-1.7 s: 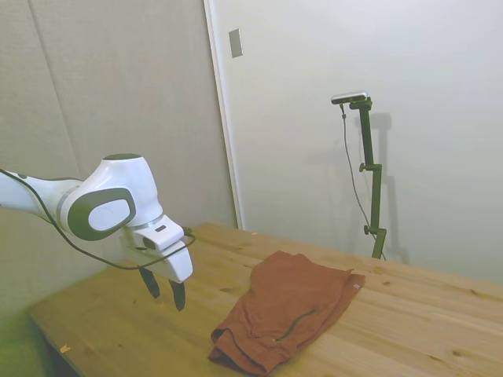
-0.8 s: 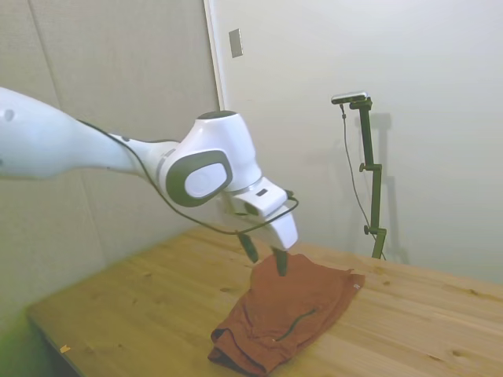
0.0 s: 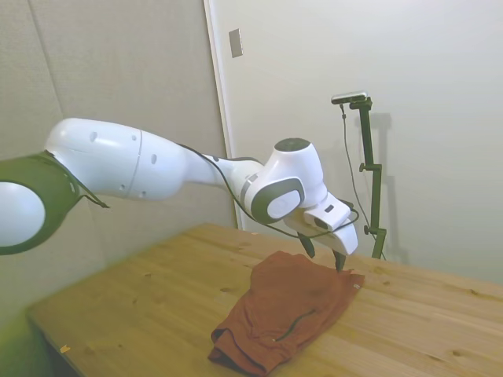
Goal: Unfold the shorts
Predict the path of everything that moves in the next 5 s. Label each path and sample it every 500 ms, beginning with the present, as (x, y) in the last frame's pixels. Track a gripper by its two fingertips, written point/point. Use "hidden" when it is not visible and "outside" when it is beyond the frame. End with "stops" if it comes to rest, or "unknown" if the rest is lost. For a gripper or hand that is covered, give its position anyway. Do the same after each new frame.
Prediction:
gripper: (341, 272)/(317, 258) (350, 280)/(327, 266) (349, 286)/(326, 272) (344, 284)/(331, 275) (339, 281)/(335, 278) (334, 267)/(334, 267) (272, 232)/(272, 232) (240, 223)/(240, 223) (227, 227)/(227, 227) (228, 225)/(227, 224) (237, 226)/(226, 224)

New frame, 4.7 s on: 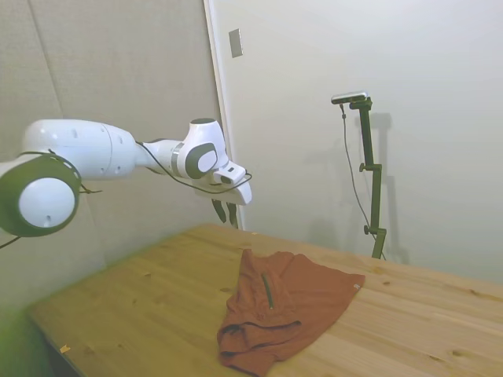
rust-red shorts: (282, 306) (282, 306) (282, 306) (282, 306) (282, 306) (282, 306) (282, 306) (282, 306) (280, 304) (262, 303) (240, 305)
gripper: (232, 221)/(228, 220) (245, 236)/(229, 234) (281, 271)/(252, 268) (310, 316)/(277, 310) (310, 318)/(278, 311) (305, 320)/(274, 313) (297, 323)/(280, 318) (285, 317)/(283, 316) (249, 276)/(249, 276) (181, 273)/(181, 273) (167, 276)/(167, 276)

